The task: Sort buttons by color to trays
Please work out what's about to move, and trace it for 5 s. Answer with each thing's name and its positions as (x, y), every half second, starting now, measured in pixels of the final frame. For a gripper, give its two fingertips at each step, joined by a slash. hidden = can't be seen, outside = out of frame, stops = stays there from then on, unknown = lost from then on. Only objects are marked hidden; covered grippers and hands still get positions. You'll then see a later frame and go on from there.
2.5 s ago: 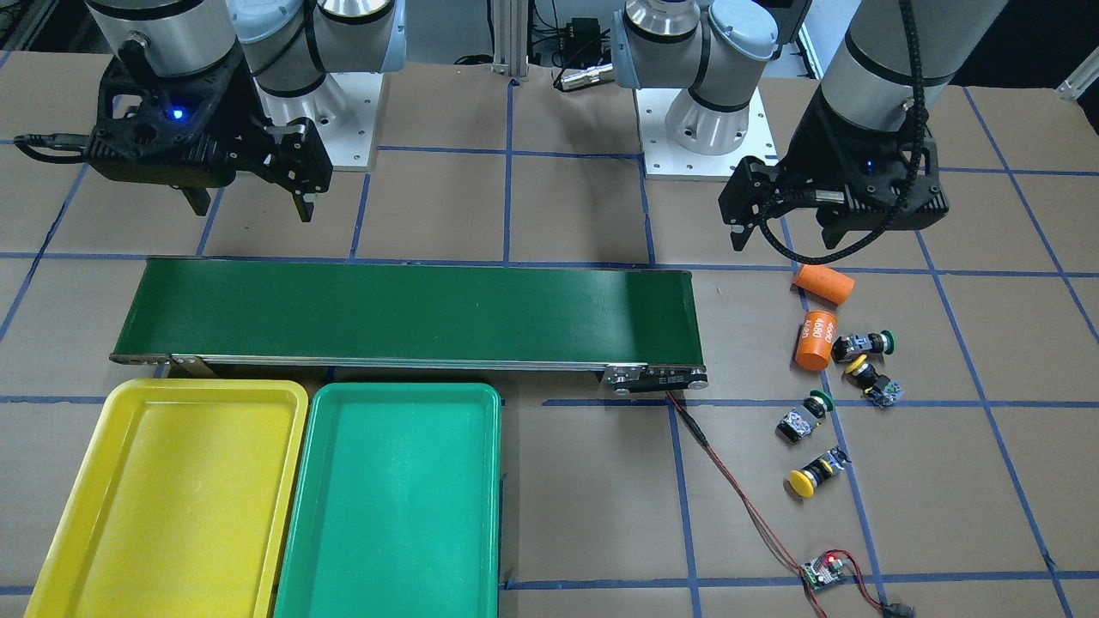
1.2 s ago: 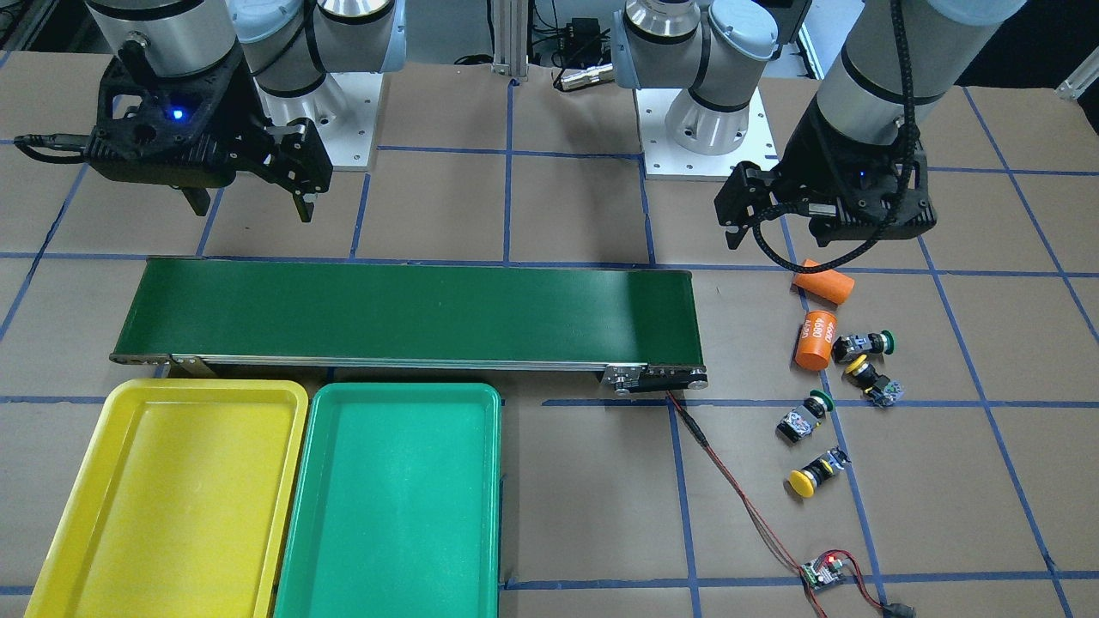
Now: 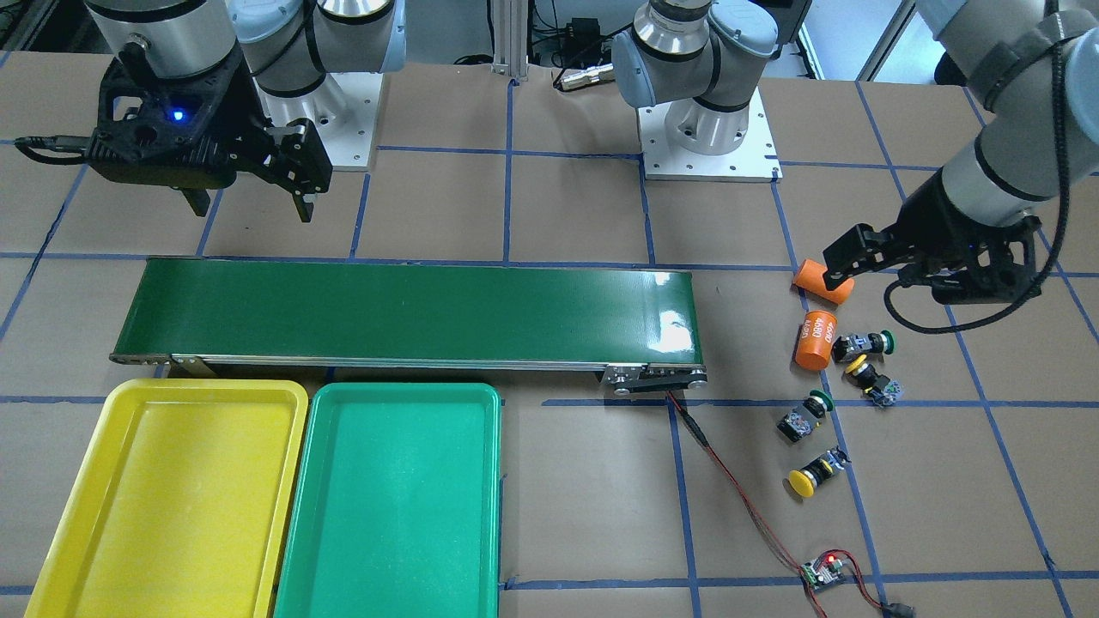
yellow-capped push button: (872, 381) (872, 381) (872, 381) (872, 381) (872, 381) (878, 378) (889, 372) (809, 369) (663, 343) (632, 325) (613, 314)
robot's left gripper: (898, 283)/(830, 286) (970, 309)/(918, 329) (945, 349)/(907, 382) (912, 364)/(878, 398) (898, 371)/(864, 403) (881, 370)/(861, 388) (896, 371)/(879, 385) (815, 368)/(798, 388) (655, 335)/(645, 360) (618, 323)/(616, 351) (615, 300)/(613, 326)

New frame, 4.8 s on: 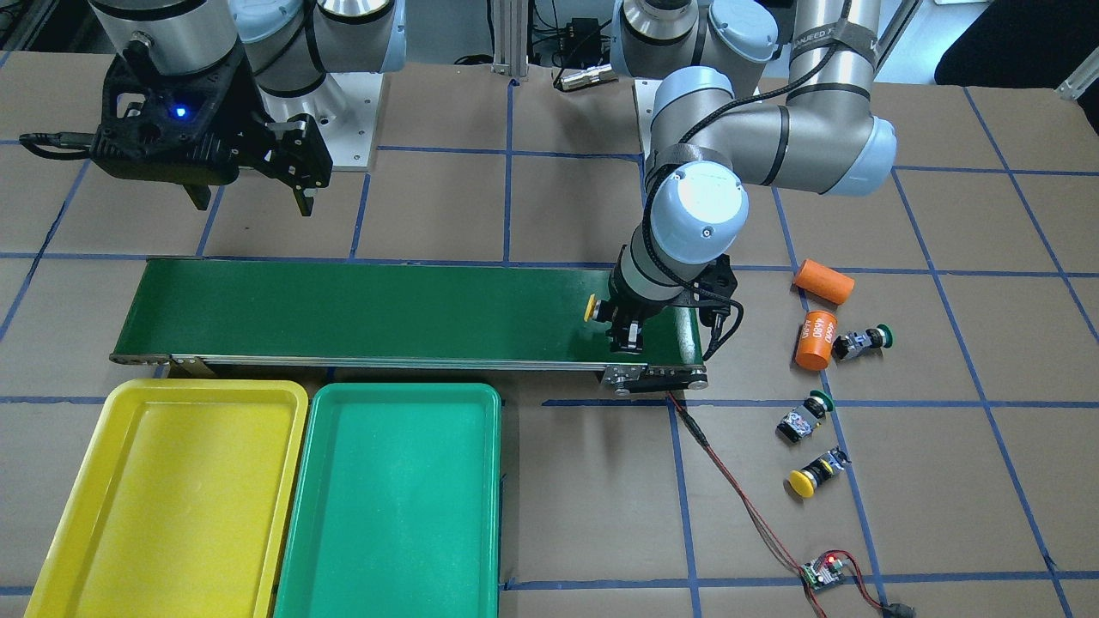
yellow-capped push button: (613, 314) (613, 313) (613, 311) (605, 310) (591, 310) (576, 309) (565, 309) (547, 308) (531, 307) (519, 307) (498, 307)
yellow-capped push button: (817, 472) (817, 472) (817, 472) (817, 472) (817, 472) (817, 472) (817, 472) (817, 472) (817, 472) (811, 461) (777, 413)
robot's left gripper: (614, 307)/(613, 334) (618, 294)/(614, 319) (619, 298)/(615, 325) (628, 288)/(622, 340) (695, 273)/(675, 330) (822, 321)/(788, 366) (857, 420)/(798, 430) (852, 481)/(791, 464) (846, 484)/(789, 458) (837, 468)/(816, 459) (774, 405)/(753, 391)
robot's right gripper: (304, 209)/(209, 203) (304, 209)/(209, 203) (304, 209)/(209, 203) (304, 209)/(209, 203) (304, 209)/(209, 203) (304, 209)/(209, 203) (306, 211)/(212, 205) (309, 211)/(216, 205) (309, 207)/(215, 201) (340, 199)/(251, 198) (373, 215)/(293, 218)

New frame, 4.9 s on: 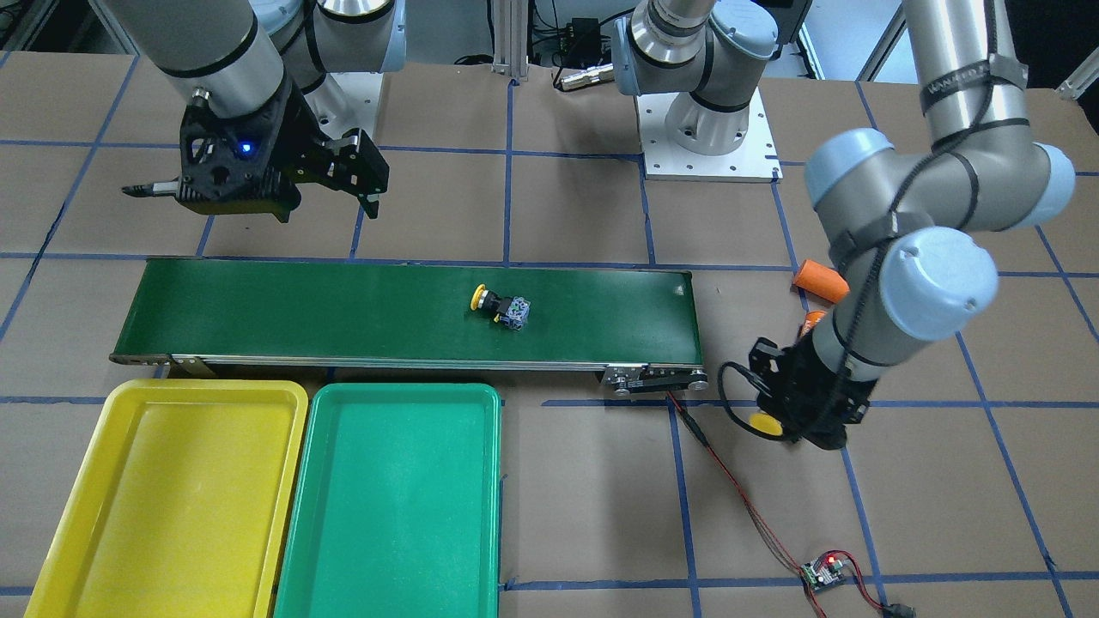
yellow-capped push button: (500, 307) (484, 307) (469, 306) (454, 306) (438, 306) (423, 305) (407, 304) (391, 304) (374, 304) (358, 304) (342, 304)
yellow-capped push button: (783, 417) (730, 379) (676, 341) (623, 303) (608, 307) (593, 311) (576, 311) (559, 311) (544, 311) (528, 310) (512, 310)
robot's left gripper: (788, 414)/(766, 400) (689, 335)/(674, 318) (641, 308)/(634, 290) (625, 312)/(621, 294) (623, 323)/(614, 289) (683, 341)/(657, 287) (819, 384)/(766, 338) (835, 422)/(784, 379) (826, 442)/(778, 398) (807, 433)/(787, 413) (812, 414)/(796, 389)
robot's right gripper: (371, 211)/(290, 215) (381, 253)/(306, 254) (358, 256)/(286, 257) (326, 236)/(261, 255) (284, 221)/(226, 256) (247, 223)/(202, 272) (238, 240)/(209, 292) (249, 243)/(233, 296) (250, 246)/(237, 299) (251, 254)/(233, 306) (253, 257)/(232, 308)

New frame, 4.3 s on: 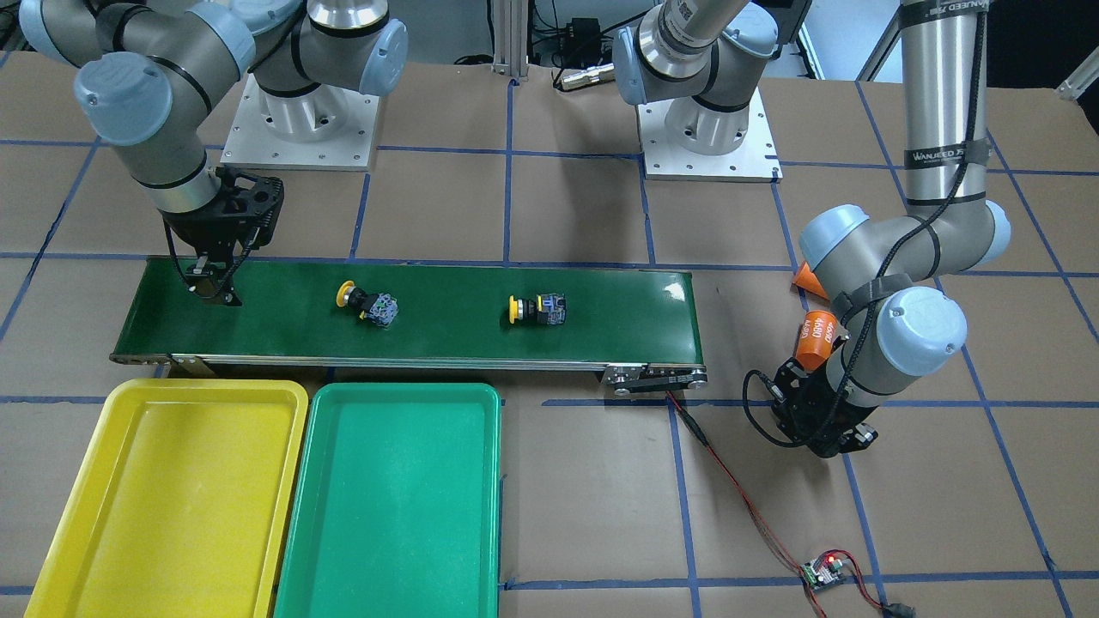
yellow-capped push button: (366, 304) (350, 304) (334, 304) (318, 304) (301, 303) (285, 302) (273, 301) (267, 299) (260, 299) (223, 342) (186, 386)
yellow-capped push button: (536, 311) (520, 310) (504, 309) (488, 309) (472, 309) (456, 309) (440, 309) (424, 308) (408, 307) (393, 307) (378, 307)
green-capped push button: hidden hidden (709, 350) (692, 346) (659, 337) (626, 329) (602, 324) (587, 323) (571, 323) (557, 323) (542, 323)
robot's left gripper: (818, 442)/(778, 404) (816, 429)/(796, 407) (753, 388)/(745, 362) (653, 346)/(649, 321) (628, 333)/(624, 309) (637, 343)/(629, 290) (777, 367)/(746, 310) (849, 362)/(799, 319) (840, 361)/(793, 326) (831, 356)/(785, 324) (825, 360)/(798, 342)
robot's right gripper: (252, 251)/(235, 302) (251, 256)/(232, 307) (255, 262)/(233, 313) (256, 265)/(233, 316) (262, 262)/(238, 312) (262, 263)/(237, 313) (262, 263)/(237, 313) (264, 264)/(239, 314) (264, 280)/(250, 309) (238, 300)/(228, 319) (178, 359)/(167, 381)

